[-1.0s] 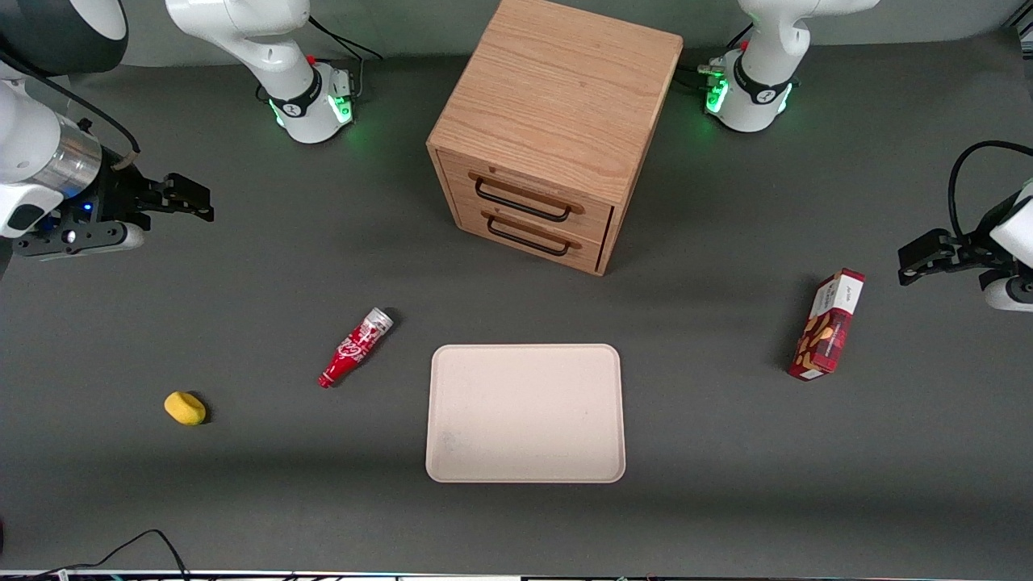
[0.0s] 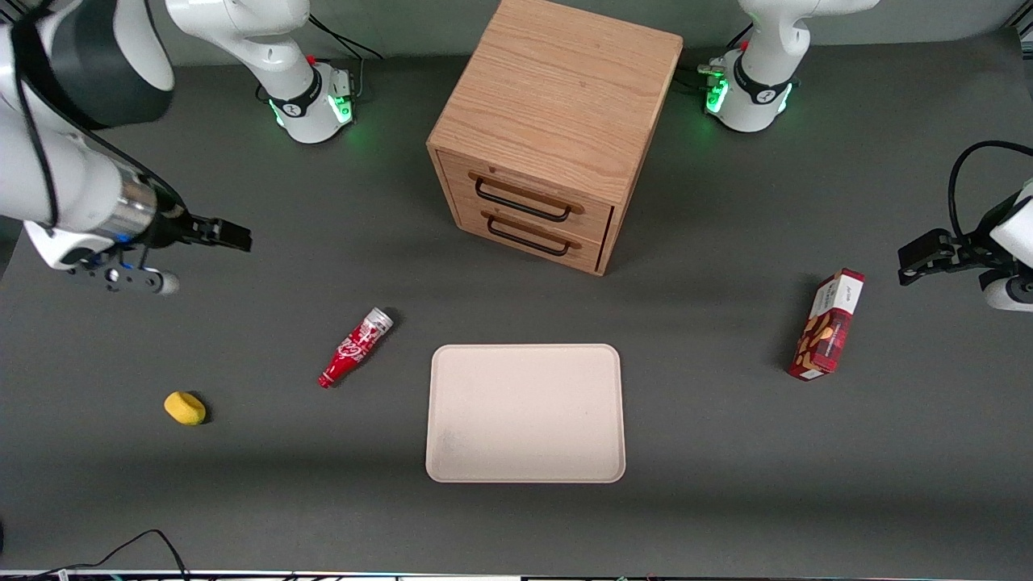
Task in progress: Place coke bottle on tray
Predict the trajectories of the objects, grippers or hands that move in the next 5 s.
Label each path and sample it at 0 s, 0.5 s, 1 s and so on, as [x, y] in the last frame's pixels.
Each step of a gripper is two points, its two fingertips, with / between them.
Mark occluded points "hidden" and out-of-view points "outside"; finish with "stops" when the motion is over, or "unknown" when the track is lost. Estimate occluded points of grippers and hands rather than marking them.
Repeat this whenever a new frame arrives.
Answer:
red coke bottle: [357, 345] [357, 345] [357, 345] [357, 345] [357, 345] [355, 345] [346, 347] [298, 308] [251, 267] [337, 319] [394, 359]
gripper: [194, 239]/[248, 246] [283, 306]/[327, 324] [319, 327]/[355, 347] [334, 330]/[365, 354] [340, 334]/[369, 356] [347, 340]/[364, 354] [337, 340]/[356, 355] [299, 309]/[322, 326] [240, 256]/[269, 274] [317, 309]/[348, 321] [392, 378]/[421, 380]

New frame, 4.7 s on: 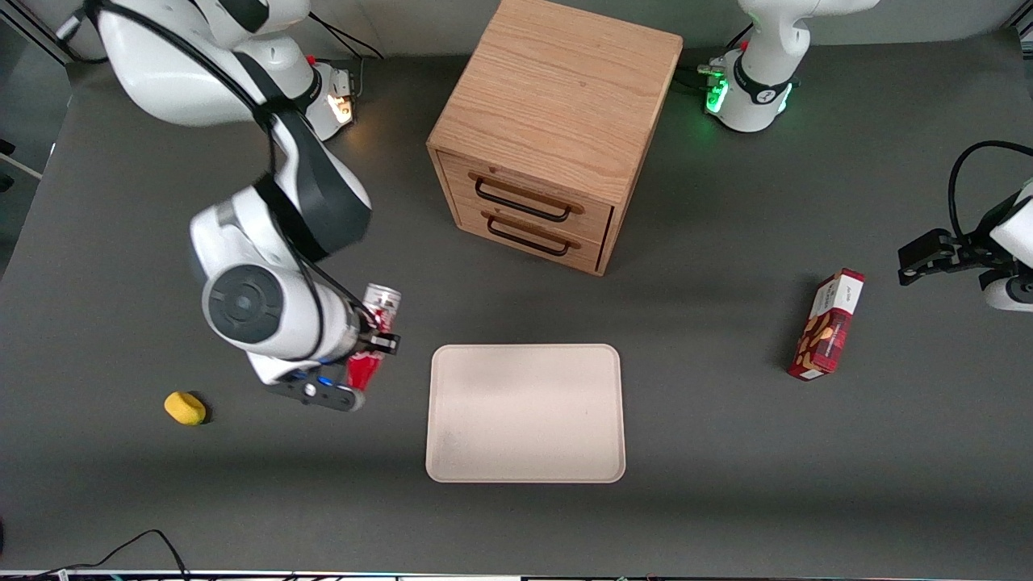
red coke bottle: [370, 339] [409, 372] [447, 404] [450, 408] [449, 410] [455, 410] stops
gripper: [359, 339]/[390, 347] [405, 392]/[433, 391] [432, 403]/[458, 400] [436, 409]/[461, 407] [428, 412]/[465, 408] [424, 413]/[468, 408] [424, 413]/[468, 408] [419, 408]/[464, 404] [407, 390]/[453, 388] [356, 350]/[408, 350] [252, 278]/[309, 275]

